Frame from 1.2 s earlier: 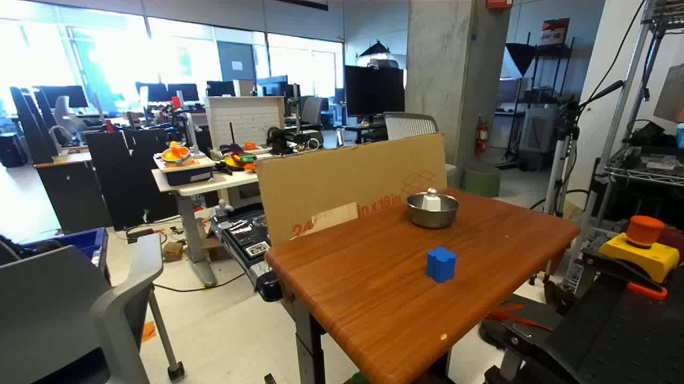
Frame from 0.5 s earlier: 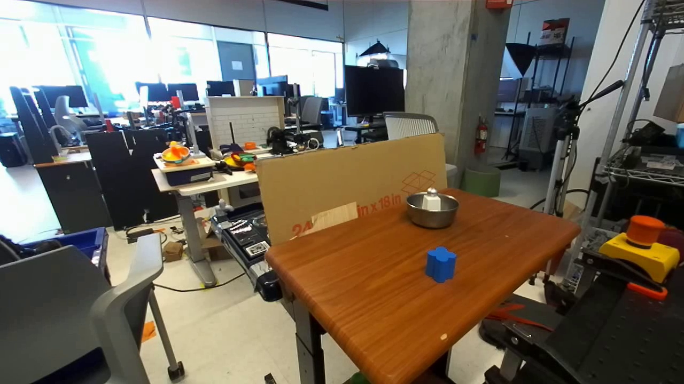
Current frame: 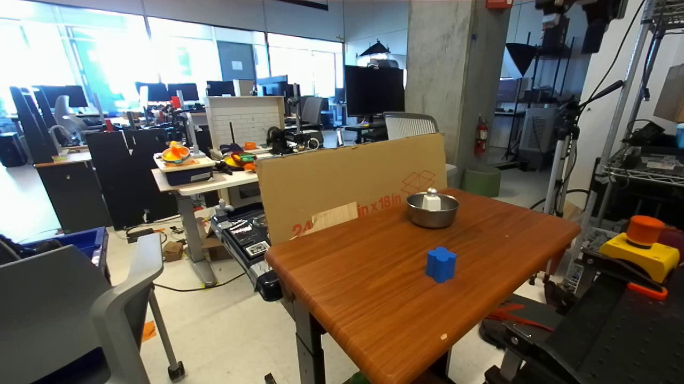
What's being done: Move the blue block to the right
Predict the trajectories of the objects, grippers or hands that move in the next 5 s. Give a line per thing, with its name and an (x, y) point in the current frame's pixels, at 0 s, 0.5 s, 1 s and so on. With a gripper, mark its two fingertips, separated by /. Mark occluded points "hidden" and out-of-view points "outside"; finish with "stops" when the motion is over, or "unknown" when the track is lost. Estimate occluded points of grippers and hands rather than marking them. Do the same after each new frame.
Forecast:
blue block: (440, 265) (440, 265) (440, 265) (440, 265) (440, 265) (450, 230) (463, 183) (476, 135) (491, 138) (495, 161) (489, 180)
gripper: (588, 55)/(552, 51) (542, 128)/(508, 137) (517, 183)/(486, 202) (486, 212)/(456, 234) (465, 236)/(434, 259) (449, 263)/(432, 276) (447, 240)/(434, 250) (481, 143)/(465, 148) (509, 132)/(494, 135) (501, 166)/(487, 169) (499, 185)/(485, 189)

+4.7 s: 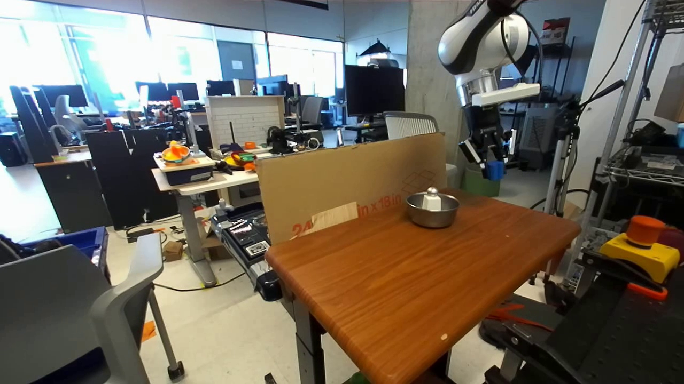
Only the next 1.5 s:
blue block: (495, 171) (486, 185) (480, 195) (479, 196)
gripper: (503, 174)/(489, 178) (495, 188)/(481, 192) (490, 197)/(477, 202) (491, 195)/(470, 203)

